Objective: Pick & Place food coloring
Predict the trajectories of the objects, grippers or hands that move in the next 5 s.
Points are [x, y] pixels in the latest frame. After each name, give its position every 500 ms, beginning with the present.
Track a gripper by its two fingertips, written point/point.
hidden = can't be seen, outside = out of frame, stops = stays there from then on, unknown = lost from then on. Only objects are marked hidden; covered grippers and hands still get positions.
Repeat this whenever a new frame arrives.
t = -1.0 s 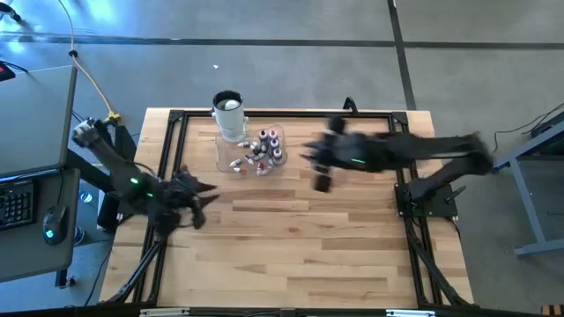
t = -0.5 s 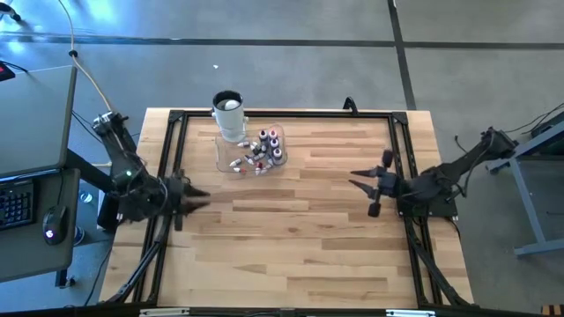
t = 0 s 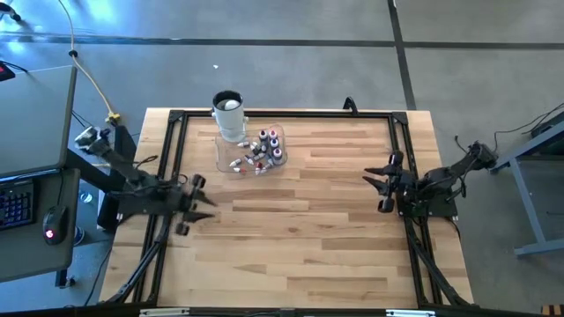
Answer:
robot's left gripper: [217, 209]/[215, 217] [230, 184]/[230, 190] [230, 186]/[229, 192] [230, 189]/[229, 195] [229, 190]/[229, 196] [225, 185]/[225, 191] stops

